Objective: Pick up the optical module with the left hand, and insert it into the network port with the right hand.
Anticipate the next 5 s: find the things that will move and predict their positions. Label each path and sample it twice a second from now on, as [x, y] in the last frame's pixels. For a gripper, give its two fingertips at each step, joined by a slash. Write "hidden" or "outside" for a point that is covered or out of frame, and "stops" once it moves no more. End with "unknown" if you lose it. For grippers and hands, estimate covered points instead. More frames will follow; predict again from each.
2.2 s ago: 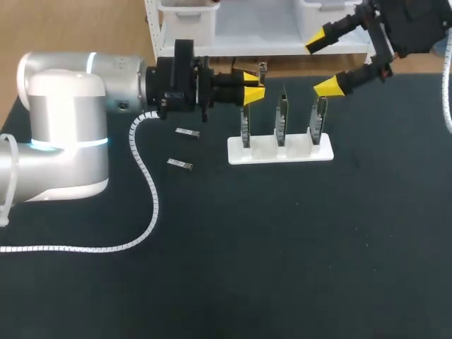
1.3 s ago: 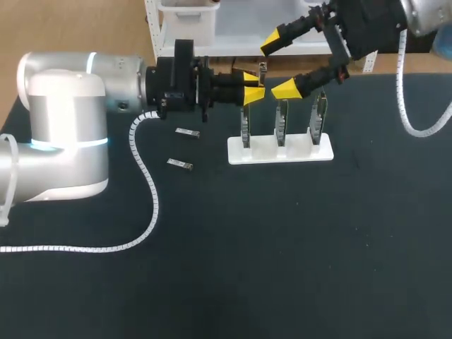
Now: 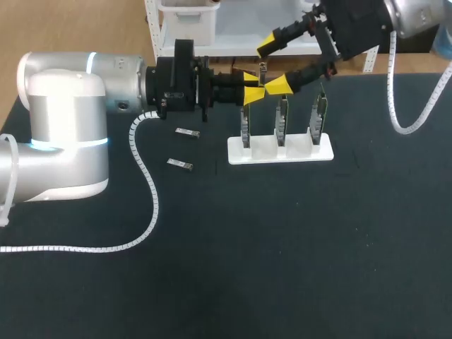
robot's left gripper: [262, 85]/[263, 90] [262, 85]/[263, 90] [262, 85]/[263, 90] [262, 85]/[263, 90] [262, 85]/[263, 90] [262, 85]/[263, 90] [262, 85]/[263, 90] [263, 85]/[263, 90] [262, 82]/[263, 93] [261, 70]/[264, 105] [253, 75]/[255, 106]
robot's right gripper: [267, 87]/[259, 53] [262, 85]/[253, 53] [265, 85]/[257, 53] [265, 88]/[257, 57] [264, 84]/[255, 52] [262, 87]/[254, 56] [261, 85]/[254, 56] [258, 73]/[256, 66] stops

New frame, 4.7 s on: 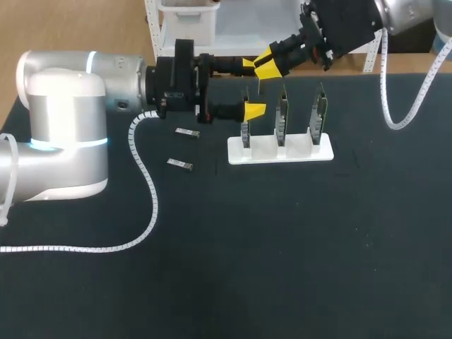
small silver optical module: [261, 80] [261, 80] [261, 80] [261, 80] [256, 82] [255, 82] [260, 79] [258, 78] [261, 79] [258, 88] [256, 91]
robot's left gripper: [261, 70]/[264, 106] [239, 76]/[240, 107] [211, 78]/[212, 110] [211, 68]/[211, 97] stops
robot's right gripper: [258, 72]/[256, 67] [258, 72]/[256, 67] [258, 72]/[256, 67] [258, 72]/[256, 67] [256, 74]/[255, 69] [242, 71]/[241, 66] [256, 72]/[255, 68] [254, 69]/[252, 65] [256, 71]/[254, 66] [253, 82]/[252, 77] [251, 85]/[250, 81]

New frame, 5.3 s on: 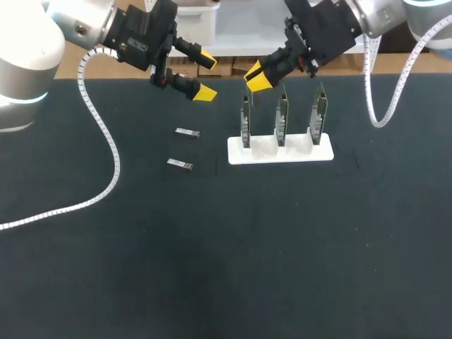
small silver optical module: [254, 92] [258, 92] [251, 91] [252, 90] [250, 90] [248, 88] stops
robot's right gripper: [249, 85]/[248, 81] [253, 85]/[251, 81] [247, 85]/[245, 81] [246, 80]/[244, 76] [245, 83]/[243, 79] [243, 84]/[242, 80] [242, 79]/[240, 75] [243, 78]/[242, 75] [240, 76]/[239, 72] [240, 79]/[239, 76] [239, 81]/[239, 78]

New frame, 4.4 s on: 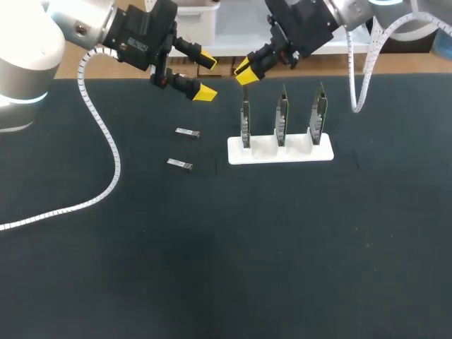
small silver optical module: [245, 86] [245, 87] [246, 89] [246, 90] [246, 92] [246, 96] [246, 102] stops
robot's right gripper: [239, 79]/[238, 76] [240, 80]/[239, 76] [242, 83]/[241, 79] [241, 83]/[240, 80] [242, 86]/[241, 83] [241, 88]/[240, 82] [242, 92]/[237, 70] [241, 83]/[239, 78] [240, 81]/[240, 80] [242, 89]/[242, 89] [242, 92]/[242, 92]

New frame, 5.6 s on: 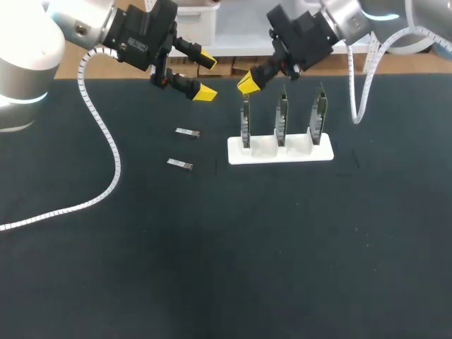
robot's left gripper: [213, 66]/[213, 94] [213, 66]/[213, 94] [213, 66]/[213, 94] [213, 66]/[213, 94] [213, 66]/[213, 94] [213, 66]/[213, 94] [213, 66]/[213, 94] [213, 66]/[213, 94] [199, 91]/[195, 116] [175, 127]/[172, 154] [169, 134]/[168, 160]
robot's right gripper: [241, 90]/[241, 89] [246, 77]/[246, 76] [274, 66]/[274, 65] [295, 74]/[289, 55] [305, 85]/[295, 61] [312, 85]/[301, 61] stops

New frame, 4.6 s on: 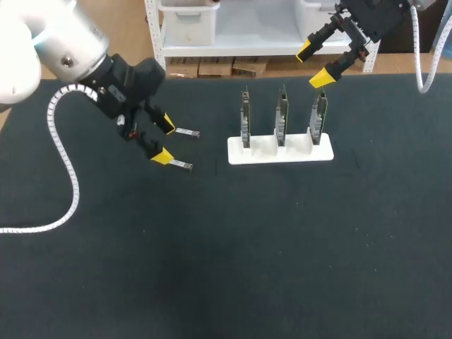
robot's left gripper: [171, 131]/[169, 158] [169, 134]/[168, 160] [171, 132]/[166, 159] [177, 137]/[168, 162] [176, 139]/[168, 163] [170, 142]/[164, 167] [177, 138]/[166, 166] [181, 143]/[169, 169] [181, 143]/[168, 169] [186, 145]/[170, 172] [178, 152]/[164, 179]

